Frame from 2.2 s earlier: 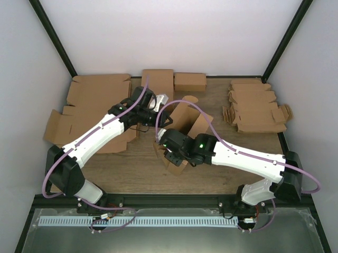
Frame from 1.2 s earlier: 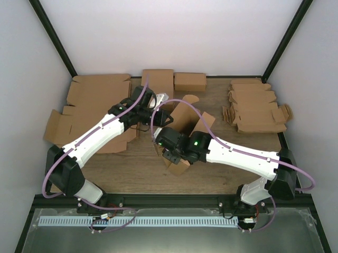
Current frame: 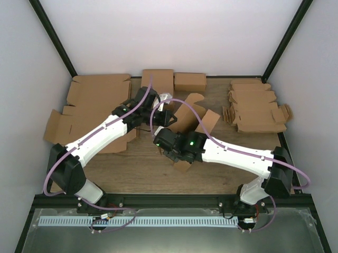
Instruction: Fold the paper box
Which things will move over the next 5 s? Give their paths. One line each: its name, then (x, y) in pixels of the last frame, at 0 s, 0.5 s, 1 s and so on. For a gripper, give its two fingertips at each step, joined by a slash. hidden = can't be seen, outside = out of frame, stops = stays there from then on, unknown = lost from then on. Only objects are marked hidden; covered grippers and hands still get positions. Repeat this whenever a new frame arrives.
brown cardboard box with flaps: (189, 133) (189, 131) (190, 131) (191, 135) (191, 136) (191, 136) (192, 137) (194, 139) (192, 140) (188, 140) (186, 137)
robot's left gripper: (175, 120)/(176, 120) (175, 119)/(177, 119) (175, 118)/(177, 118) (176, 123)/(177, 123) (176, 124)/(177, 124) (177, 124)/(178, 124) (180, 125)/(181, 125) (188, 129)/(190, 129) (188, 131)/(196, 133) (189, 131)/(196, 133) (179, 124)/(193, 129)
robot's right gripper: (171, 145)/(175, 140) (173, 145)/(177, 139) (178, 141)/(183, 136) (182, 136)/(189, 130) (187, 124)/(199, 118) (212, 126)/(225, 129) (200, 135)/(207, 138) (199, 139)/(205, 142) (197, 139)/(202, 141) (192, 138)/(196, 140) (192, 134)/(199, 135)

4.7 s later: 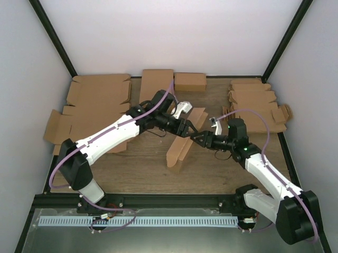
robot's left gripper: (188, 130)/(197, 133) (171, 128)/(186, 134) (178, 135)/(190, 137) (177, 134)/(190, 137) (173, 131)/(190, 138) (164, 128)/(182, 133) (169, 161)/(186, 163) (170, 161)/(186, 161) (171, 161)/(187, 160) (172, 161)/(188, 160) (172, 159)/(188, 158)
robot's right gripper: (191, 137)/(196, 139) (193, 134)/(199, 136) (189, 134)/(194, 135) (188, 134)/(192, 135) (187, 130)/(194, 132) (192, 113)/(204, 108) (194, 108)/(200, 96) (192, 107)/(194, 100) (192, 103)/(194, 93) (190, 104)/(191, 95) (192, 100)/(192, 100)

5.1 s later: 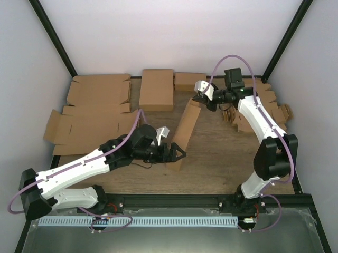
brown cardboard box with flaps: (183, 134) (175, 116) (171, 110) (171, 110) (169, 110) (169, 110) (169, 112) stops
robot's left gripper: (170, 156)/(186, 154) (150, 124)/(165, 121) (143, 110)/(160, 109) (136, 108)/(151, 107) (135, 107)/(147, 108) (132, 105)/(143, 106) (130, 99)/(140, 101) (133, 103)/(143, 104) (133, 106)/(143, 107) (132, 111)/(143, 112) (135, 123)/(145, 124)
robot's right gripper: (193, 100)/(193, 99) (200, 94)/(200, 94) (201, 102)/(201, 102) (201, 100)/(201, 100) (198, 99)/(198, 99) (195, 98)/(196, 98) (197, 106)/(197, 106) (197, 107)/(199, 107) (198, 105)/(198, 105) stops

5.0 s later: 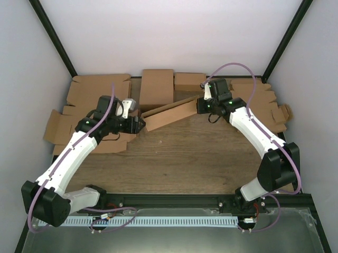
brown cardboard box with flaps: (171, 114) (171, 114) (171, 114) (174, 122) stops
robot's left gripper: (136, 123)/(145, 124) (139, 127)/(149, 127) (143, 122)/(148, 121) (145, 126)/(149, 124) (146, 127)/(150, 125) (146, 123)/(150, 121) (146, 122)/(150, 121) (146, 122)/(150, 121) (146, 122)/(150, 121) (141, 123)/(150, 120) (136, 118)/(143, 118)
robot's right gripper: (197, 104)/(197, 104) (197, 104)/(198, 104) (197, 106)/(198, 106) (204, 120)/(205, 120) (201, 121)/(204, 121) (202, 114)/(210, 113) (205, 109)/(205, 109) (205, 111)/(205, 111) stops

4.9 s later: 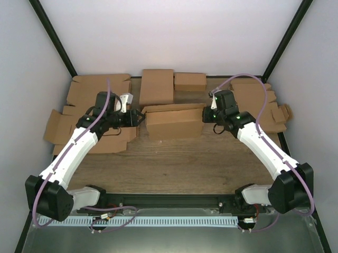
robot's left gripper: (137, 117)/(144, 117) (139, 116)/(143, 116) (140, 113)/(144, 114) (143, 113)/(143, 113) (144, 114)/(144, 114) stops
robot's right gripper: (204, 112)/(204, 112) (204, 112)/(204, 112) (203, 111)/(203, 111) (202, 112)/(202, 112) (202, 112)/(202, 112) (202, 112)/(203, 112) (202, 112)/(203, 112) (200, 115)/(207, 115) (196, 111)/(210, 108) (164, 133)/(175, 117) (162, 133)/(173, 113)

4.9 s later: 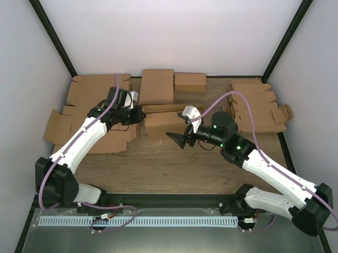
robot's right gripper: (166, 133)/(177, 114) (156, 134)/(162, 119) (156, 127)/(161, 117) (155, 124)/(159, 116) stops

